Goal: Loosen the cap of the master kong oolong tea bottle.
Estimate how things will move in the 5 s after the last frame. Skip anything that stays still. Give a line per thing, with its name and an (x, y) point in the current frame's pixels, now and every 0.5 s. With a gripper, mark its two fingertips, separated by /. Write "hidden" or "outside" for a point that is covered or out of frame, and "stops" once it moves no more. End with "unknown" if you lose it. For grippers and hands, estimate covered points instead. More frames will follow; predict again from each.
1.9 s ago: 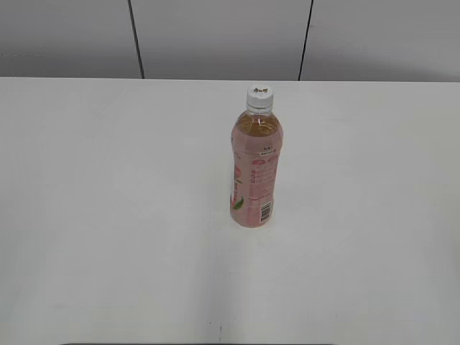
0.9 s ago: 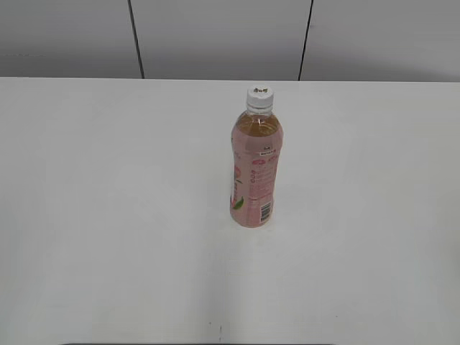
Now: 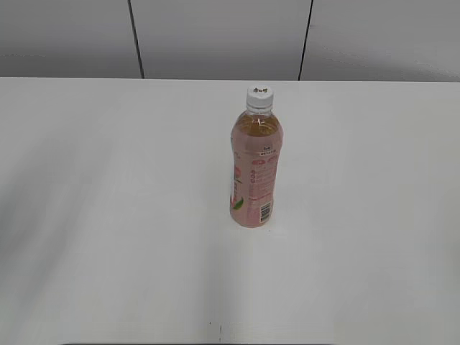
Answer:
robot's left gripper: outside (21, 97)/(52, 109) (34, 103)/(66, 115) (90, 130)/(118, 149) (131, 170)/(156, 191) (150, 157)/(173, 179) (153, 162)/(176, 182) (123, 141)/(154, 152) (146, 141)/(175, 154) (193, 166)/(220, 189) (226, 154)/(251, 180)

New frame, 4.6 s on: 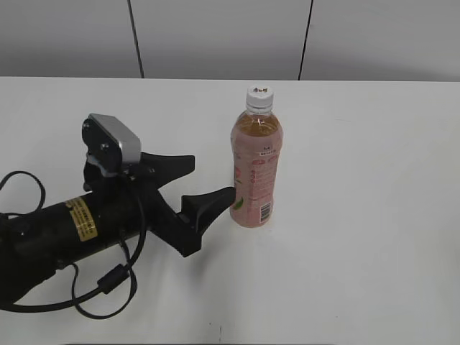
pink-labelled oolong tea bottle: (255, 165) (255, 165) (255, 165) (254, 164) (251, 162) (243, 153) (222, 165) (211, 161) (200, 160) (192, 161) (192, 161)
white bottle cap: (260, 96) (260, 96) (260, 96) (261, 95) (263, 91) (268, 83) (258, 101) (249, 95) (239, 95) (232, 98) (233, 97)
robot's left gripper: (202, 170)/(229, 194) (233, 159)/(257, 186) (248, 150)/(272, 176) (256, 148)/(281, 172) (264, 150)/(280, 168) (254, 142)/(270, 163) (237, 146)/(251, 168) (224, 147)/(238, 172) (210, 149)/(223, 177) (203, 146)/(217, 174) (204, 146)/(217, 174)
robot's right gripper: outside outside outside outside outside outside outside outside (279, 110)/(311, 102) (211, 61)/(255, 78) (213, 70)/(257, 96)

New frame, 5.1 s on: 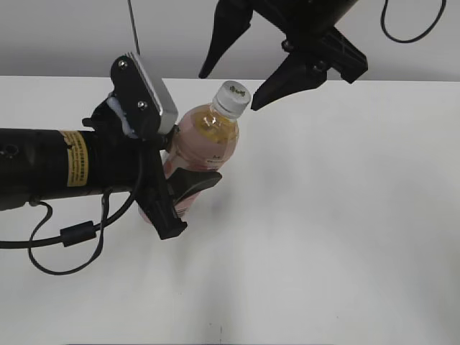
white bottle cap: (233, 97) (231, 96) (231, 97) (231, 99) (220, 95) (221, 98) (221, 98) (222, 98) (225, 98) stops
robot's right gripper: (207, 75)/(249, 101) (205, 83)/(243, 106) (215, 94)/(240, 108) (221, 106)/(238, 100) (224, 107)/(218, 85) (230, 107)/(206, 90) (229, 104)/(205, 91) (232, 108)/(198, 89) (239, 111)/(195, 66) (218, 15)/outside (209, 78)/(261, 112)

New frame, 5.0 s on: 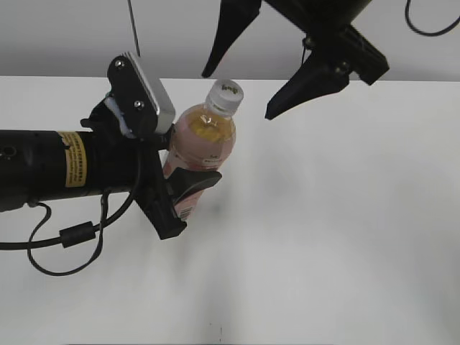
robot's right gripper: (211, 73)/(263, 107) (204, 71)/(244, 104) (208, 91)/(233, 110) (214, 106)/(237, 107) (235, 114)/(235, 106) (245, 106)/(244, 101) (287, 114)/(290, 105) (241, 23)/(297, 48) (200, 69)/(254, 104) (198, 76)/(236, 101) (206, 83)/(231, 98)

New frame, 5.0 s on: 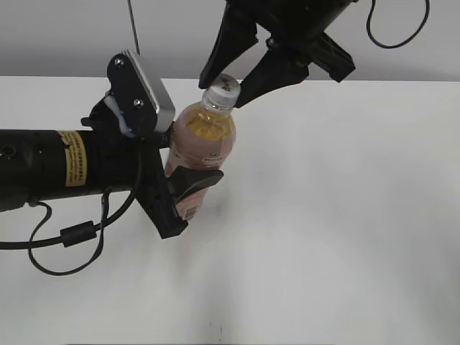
pink-labelled oolong tea bottle: (195, 157) (195, 160) (194, 157) (200, 149) (217, 146) (226, 174) (227, 178) (228, 180) (224, 179) stops
white bottle cap: (222, 90) (228, 99) (235, 94) (266, 72) (337, 134) (338, 189) (320, 216) stops
robot's left gripper: (205, 143)/(219, 171) (206, 146)/(219, 174) (205, 144)/(219, 172) (205, 137)/(220, 164) (224, 123)/(243, 143) (235, 165)/(252, 183) (236, 165)/(253, 183) (238, 165)/(257, 186) (218, 168)/(238, 190) (212, 179)/(231, 201) (192, 198)/(211, 222)
robot's right gripper: (206, 84)/(232, 98) (217, 101)/(234, 96) (234, 103)/(238, 86) (254, 59)/(260, 42) (331, 124)/(342, 112) (324, 196)/(336, 188) (305, 220)/(324, 207) (302, 217)/(324, 204) (301, 212)/(323, 199) (299, 206)/(322, 195) (318, 193)/(345, 185)

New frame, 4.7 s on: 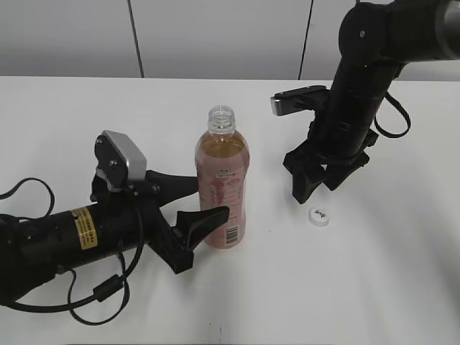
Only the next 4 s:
robot's left gripper: (208, 189)/(227, 212) (149, 187)/(171, 206) (32, 146)/(63, 147) outside/(4, 173) outside outside stops
robot's right gripper: (300, 202)/(324, 190) (357, 180)/(387, 177) (412, 171)/(444, 167) (448, 158)/outside outside outside stops

